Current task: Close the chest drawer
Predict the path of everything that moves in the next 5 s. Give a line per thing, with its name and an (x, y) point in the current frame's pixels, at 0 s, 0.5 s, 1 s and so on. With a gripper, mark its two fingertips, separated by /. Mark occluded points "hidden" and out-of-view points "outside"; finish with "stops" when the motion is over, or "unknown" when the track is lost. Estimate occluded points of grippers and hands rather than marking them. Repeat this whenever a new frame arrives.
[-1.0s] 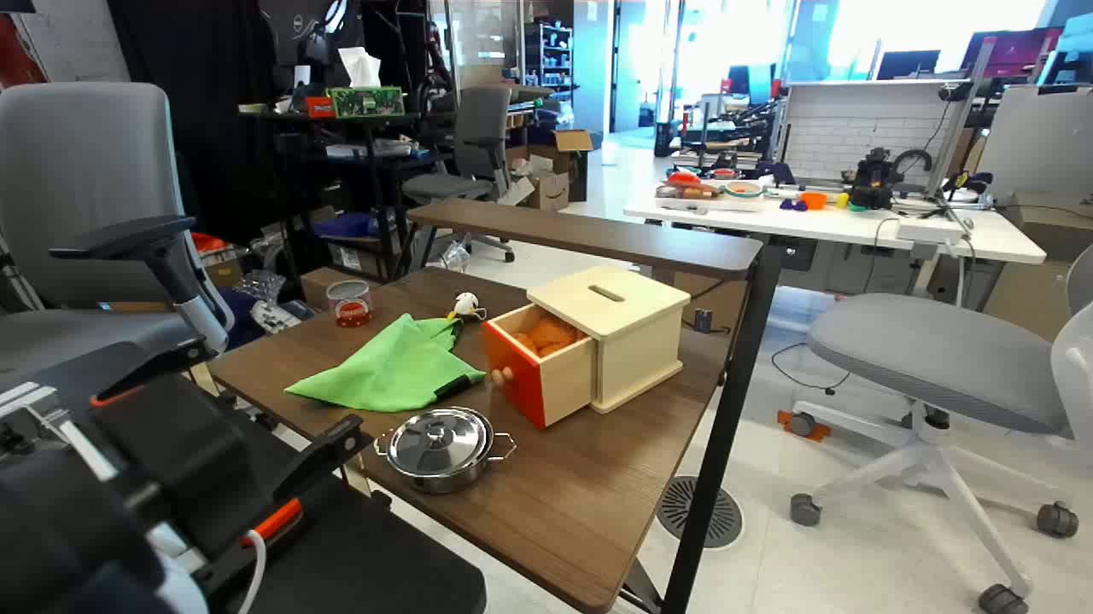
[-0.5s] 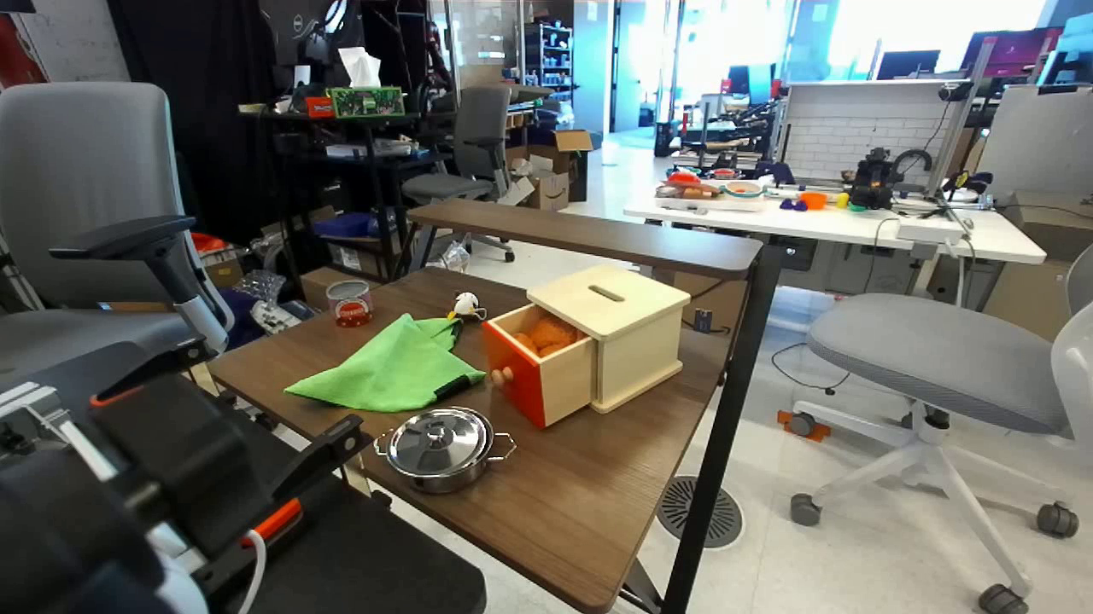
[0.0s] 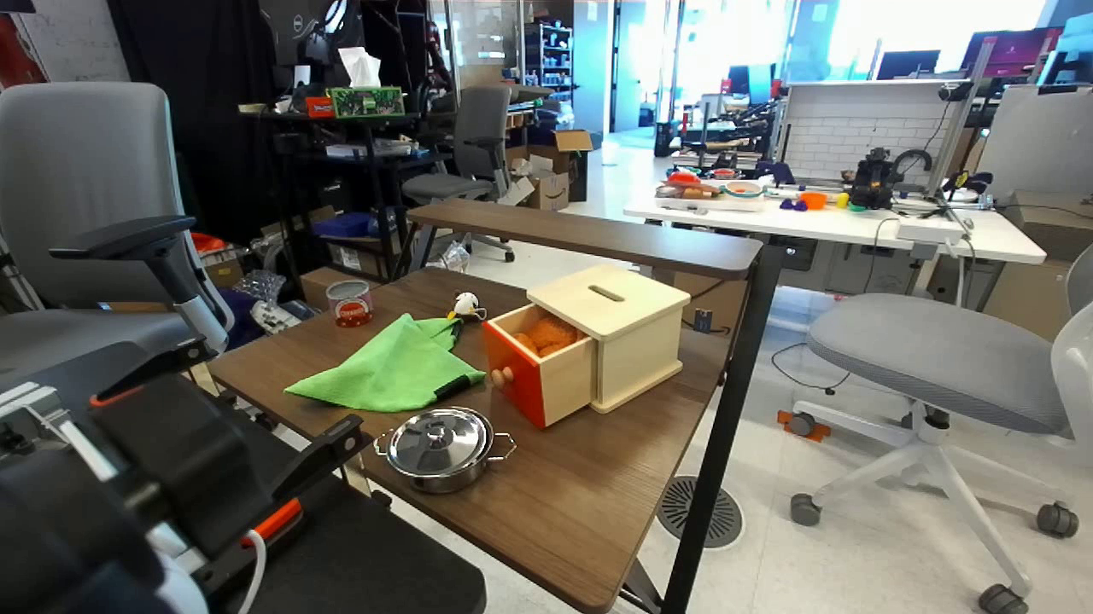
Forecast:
black robot gripper: outside outside outside outside outside outside outside (476, 326)/(469, 321) (480, 358)/(473, 353) (491, 379)/(484, 374) (511, 385)/(504, 380)

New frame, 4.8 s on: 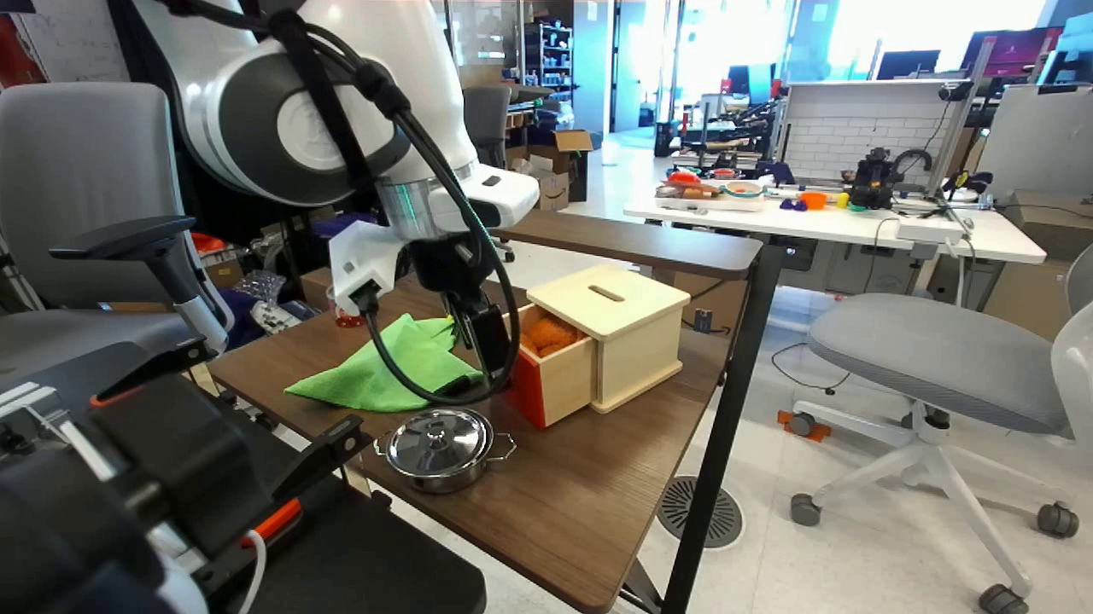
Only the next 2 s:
wooden drawer with red front: (545, 358) (555, 354) (585, 340) (597, 335) (598, 334)
black robot gripper: (502, 384)/(495, 379) (525, 386)/(518, 381) (556, 367)/(549, 362) (571, 365)/(564, 360) (569, 371)/(562, 366)

